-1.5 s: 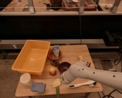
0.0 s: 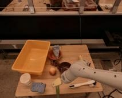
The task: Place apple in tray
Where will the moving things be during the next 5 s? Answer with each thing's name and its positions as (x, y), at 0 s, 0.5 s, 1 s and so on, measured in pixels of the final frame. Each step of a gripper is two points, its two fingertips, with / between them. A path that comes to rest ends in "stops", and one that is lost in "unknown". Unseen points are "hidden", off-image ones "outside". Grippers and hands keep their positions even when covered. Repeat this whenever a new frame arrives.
robot's right gripper: (65, 81)/(53, 86) (68, 69)/(56, 72) (69, 58)/(58, 60) (68, 58)/(57, 61) (63, 59)/(51, 63) (62, 59)/(50, 64) (56, 61)/(44, 68) (54, 63)/(44, 69) (55, 64)/(45, 69) (55, 65)/(45, 70) (53, 68)/(43, 73)

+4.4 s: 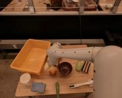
red-yellow apple: (53, 71) (52, 71) (52, 72) (52, 71) (54, 70) (55, 68) (57, 57) (51, 47) (38, 43) (33, 47) (30, 54)
robot's right gripper: (56, 64)/(45, 70) (53, 67)/(43, 73) (53, 69)/(43, 75) (54, 70)/(44, 76) (53, 71)/(46, 75) (57, 66)/(51, 69) (60, 56)/(53, 58) (51, 46)/(47, 47) (38, 41)/(34, 41) (29, 44)/(24, 45) (32, 52)/(22, 54)

